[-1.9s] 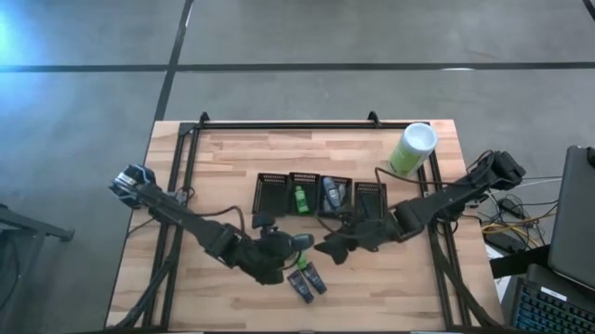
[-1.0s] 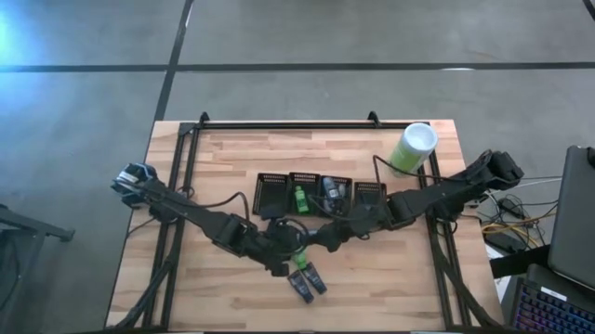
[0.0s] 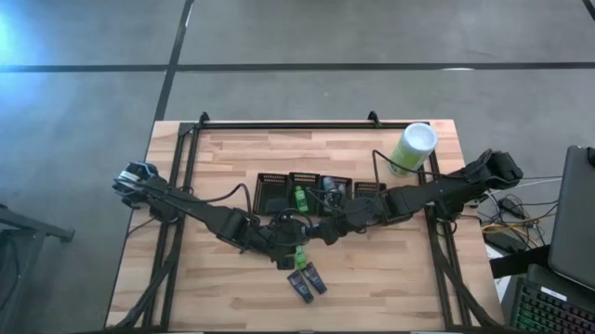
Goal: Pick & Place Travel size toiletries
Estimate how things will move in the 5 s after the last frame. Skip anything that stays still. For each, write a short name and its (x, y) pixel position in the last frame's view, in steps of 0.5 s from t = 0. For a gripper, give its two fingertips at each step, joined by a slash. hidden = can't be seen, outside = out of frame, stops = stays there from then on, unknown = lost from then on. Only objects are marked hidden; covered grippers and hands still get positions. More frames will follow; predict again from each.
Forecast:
gray toiletry bottle: (302, 234) (324, 216) (346, 198) stops
small green bottle: hidden hidden (277, 249) (277, 249) (277, 249) (277, 249) (278, 249) (280, 235) (282, 221) (294, 211) (306, 201)
robot's left gripper: (304, 222)/(306, 235) (295, 217)/(299, 237) (279, 226)/(282, 247) (267, 221)/(270, 241) (262, 226)/(265, 246) (278, 240)/(273, 260) (281, 238)/(277, 254) (280, 242)/(275, 254) (278, 219)/(283, 226) (294, 198)/(300, 199) (295, 191)/(306, 193)
robot's right gripper: (307, 234)/(314, 230) (316, 225)/(323, 221) (346, 200)/(357, 197) (337, 206)/(350, 203) (332, 210)/(350, 205) (332, 224)/(349, 210) (340, 222)/(356, 210) (340, 223)/(358, 211) (341, 220)/(357, 211) (343, 209)/(360, 202) (344, 205)/(363, 198)

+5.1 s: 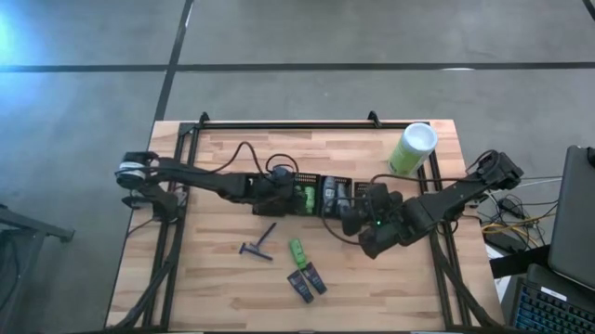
small green bottle: (297, 253) (297, 253) (297, 253) (298, 255) (300, 258) (301, 260) (304, 237) (304, 212) (302, 196) stops
robot's left gripper: (296, 191)/(308, 196) (297, 249)/(289, 266) (305, 249)/(293, 262) (302, 240)/(291, 252) (298, 247)/(291, 257) (304, 246)/(295, 260) (297, 240)/(297, 247) (300, 195)/(307, 197) (297, 191)/(308, 194) (287, 244)/(283, 260) (258, 250)/(252, 266)
robot's right gripper: (344, 207)/(363, 200) (346, 214)/(364, 205) (346, 216)/(366, 207) (348, 219)/(366, 210) (351, 217)/(370, 208) (351, 216)/(370, 208) (356, 211)/(375, 205) (358, 202)/(378, 197) stops

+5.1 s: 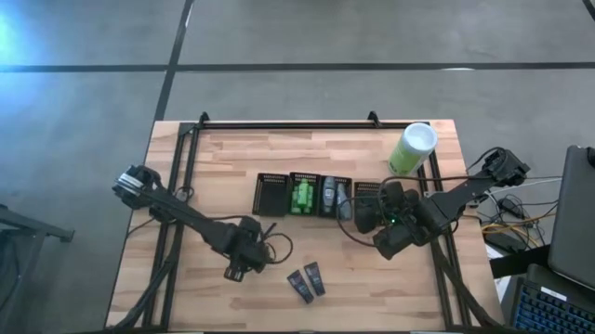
blue disposable razor: (256, 251) (256, 251) (255, 252) (255, 252) (264, 251) (278, 250) (302, 233) (314, 214) (316, 211) stops
robot's left gripper: (254, 247)/(249, 262) (255, 246)/(252, 258) (255, 245)/(252, 257) (253, 251)/(249, 262) (252, 255)/(251, 257) (263, 262)/(263, 264) (300, 234)/(300, 236) (313, 208)/(312, 210) (313, 208)/(313, 210) (320, 212)/(319, 214) (320, 211)/(319, 214)
robot's right gripper: (360, 205)/(378, 198) (359, 205)/(379, 198) (360, 205)/(378, 198) (362, 206)/(379, 200) (361, 206)/(380, 200) (360, 211)/(377, 204) (336, 232)/(344, 218) (327, 210)/(336, 194) (320, 213)/(327, 194) (318, 215)/(324, 199) (320, 210)/(322, 203)

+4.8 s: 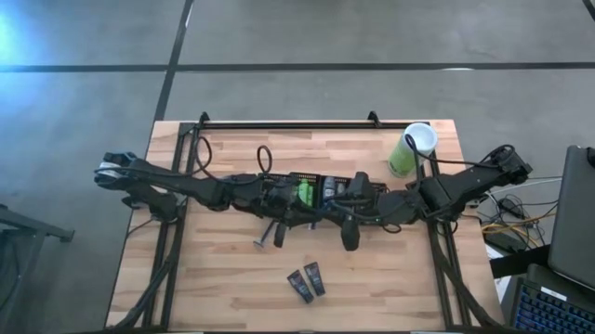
blue disposable razor: (319, 212) (319, 211) (328, 209) (350, 206) (366, 206) stops
robot's left gripper: (320, 212)/(319, 214) (320, 211)/(319, 213) (319, 204)/(318, 218) (284, 205)/(288, 221) (264, 208)/(268, 225) (259, 214)/(266, 228) (259, 226)/(269, 238) (262, 228)/(273, 238) (262, 234)/(267, 240) (262, 237)/(263, 238) (274, 234)/(274, 236)
robot's right gripper: (319, 213)/(323, 201) (321, 207)/(321, 205) (325, 199)/(326, 198) (371, 193)/(372, 192) (371, 202)/(375, 201) (367, 201)/(378, 199) (354, 193)/(371, 188) (352, 188)/(370, 180) (354, 189)/(371, 181) (352, 194)/(368, 185) (323, 208)/(333, 201)

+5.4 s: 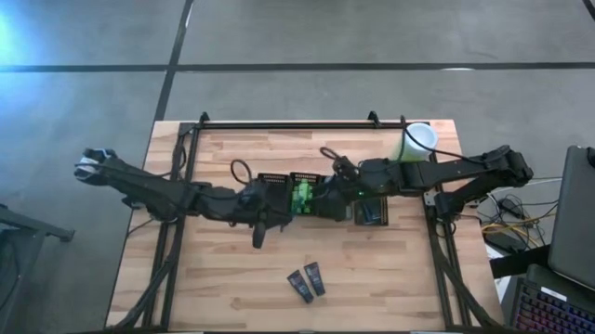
blue disposable razor: (286, 213) (297, 197) (303, 204) (304, 205) (312, 200) (342, 200) (369, 205) (374, 206) stops
robot's left gripper: (290, 214)/(290, 216) (296, 195)/(296, 196) (303, 202)/(303, 203) (303, 204)/(303, 205) (304, 202)/(305, 207) (293, 202)/(299, 214) (282, 206)/(289, 220) (279, 231)/(274, 249) (297, 269)/(285, 285) (313, 295)/(301, 309) (312, 293)/(304, 303)
robot's right gripper: (306, 204)/(312, 194) (303, 199)/(306, 185) (302, 197)/(305, 186) (303, 194)/(304, 189) (306, 193)/(306, 192) (355, 190)/(357, 190) (371, 199)/(373, 199) (361, 200)/(374, 198) (352, 219)/(368, 211) (360, 234)/(376, 224) (361, 232)/(374, 224)

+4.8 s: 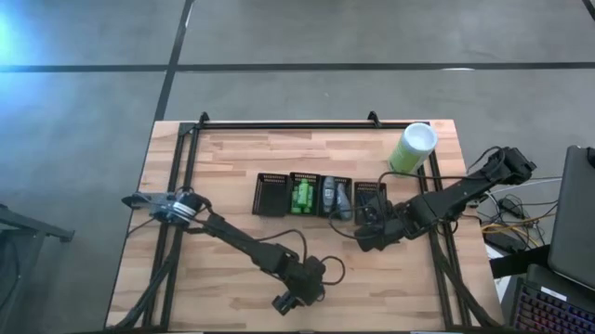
robot's left gripper: (315, 293)/(305, 306) (306, 289)/(301, 296) (285, 210)/(290, 215) (271, 181)/(276, 182) (275, 177)/(288, 182) (308, 234)/(303, 253) (325, 262)/(316, 278) (291, 249)/(285, 264) (263, 231)/(261, 247) (250, 224)/(248, 241) (249, 224)/(246, 240)
robot's right gripper: (360, 234)/(375, 225) (361, 232)/(374, 224) (362, 227)/(373, 220) (360, 222)/(374, 215) (360, 223)/(374, 215) (361, 223)/(374, 215) (365, 220)/(379, 212) (355, 252)/(369, 242) (329, 281)/(345, 271) (310, 296)/(328, 286) (313, 294)/(327, 284)

